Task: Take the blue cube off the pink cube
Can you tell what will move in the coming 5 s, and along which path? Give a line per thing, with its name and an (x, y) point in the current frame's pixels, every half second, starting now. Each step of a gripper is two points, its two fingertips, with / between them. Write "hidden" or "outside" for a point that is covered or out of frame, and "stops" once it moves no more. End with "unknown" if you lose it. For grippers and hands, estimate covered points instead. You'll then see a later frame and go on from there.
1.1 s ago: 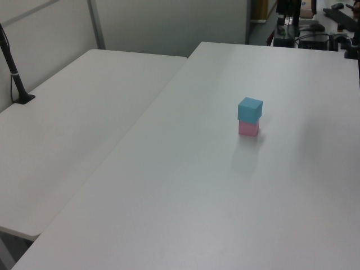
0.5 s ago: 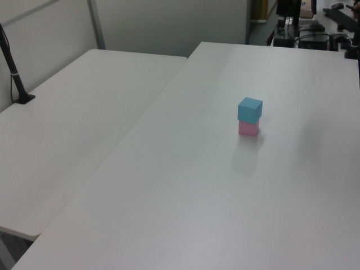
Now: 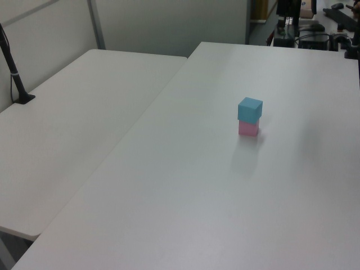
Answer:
blue cube: (250, 110) (250, 110) (250, 110) (250, 110) (249, 112) (247, 113) (242, 114) (235, 138) (231, 155) stops
gripper: (291, 17)/(282, 27) (285, 26)/(278, 37) (260, 63)/(255, 76) (252, 93)/(242, 106) (253, 99)/(243, 113) (252, 109)/(246, 118) (245, 108)/(240, 117) (237, 134)/(231, 143) (233, 152)/(228, 161) (235, 144)/(226, 160) (261, 82)/(250, 96)

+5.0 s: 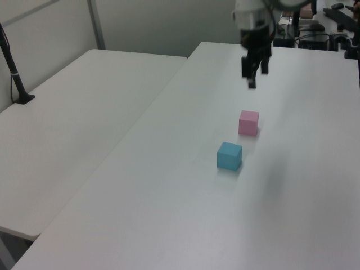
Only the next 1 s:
gripper: (264, 77)/(252, 90) (295, 24)/(285, 34) (294, 15)/(288, 25)

